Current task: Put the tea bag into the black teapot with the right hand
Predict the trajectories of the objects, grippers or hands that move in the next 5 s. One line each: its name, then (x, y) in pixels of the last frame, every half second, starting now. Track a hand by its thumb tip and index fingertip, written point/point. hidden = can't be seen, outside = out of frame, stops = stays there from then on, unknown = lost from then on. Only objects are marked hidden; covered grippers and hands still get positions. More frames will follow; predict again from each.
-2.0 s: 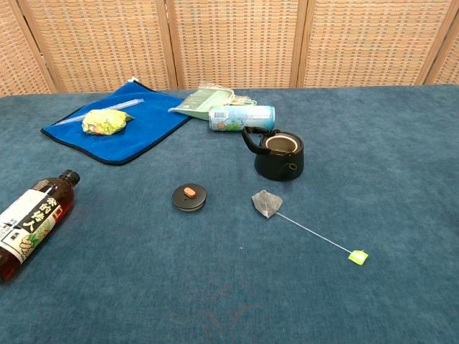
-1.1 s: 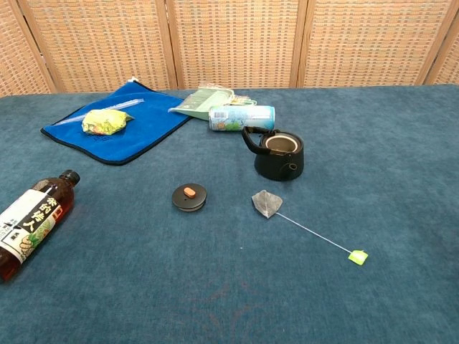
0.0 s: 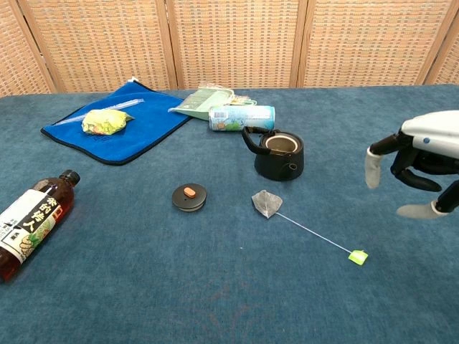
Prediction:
right robot hand: (399, 211)/(373, 186) (385, 246)/(366, 226) (374, 258)/(359, 239) (370, 265)/(357, 249) (368, 265)/(358, 252) (367, 265)/(356, 252) (359, 257)/(354, 251) (358, 252)/(355, 249) (354, 234)/(351, 231) (346, 186)/(343, 184) (333, 136)/(329, 134)

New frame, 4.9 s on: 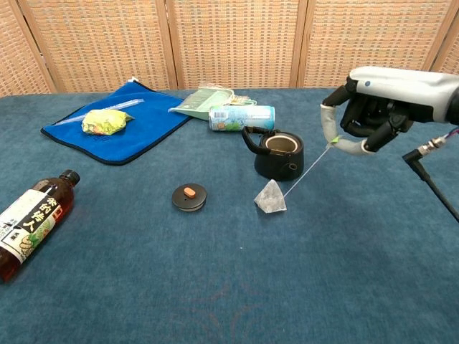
pyramid tea bag with string and green tag: (271, 199) (292, 204) (303, 173) (279, 143) (295, 127) (285, 141) stops
right robot hand: (336, 142)/(332, 140) (321, 113)/(318, 110) (314, 78)/(311, 75) (309, 40)/(307, 37) (307, 36)/(306, 33) (303, 62)/(301, 59) (313, 65)/(311, 63) (330, 64)/(328, 62) (330, 68)/(328, 65) (337, 72)/(321, 49) (335, 108)/(307, 93)

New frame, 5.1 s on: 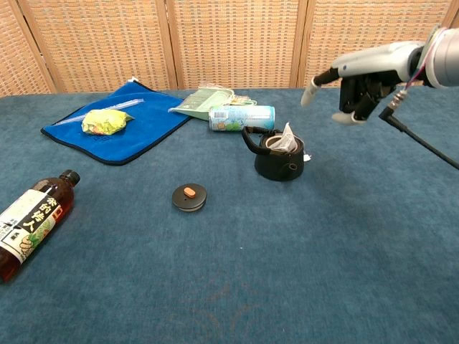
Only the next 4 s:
right robot hand: (334, 117)/(303, 105) (332, 147)/(301, 138) (320, 150)/(288, 141) (313, 152)/(282, 144) (318, 134)/(289, 123) (365, 94)/(339, 72) (429, 82)/(403, 52) outside outside

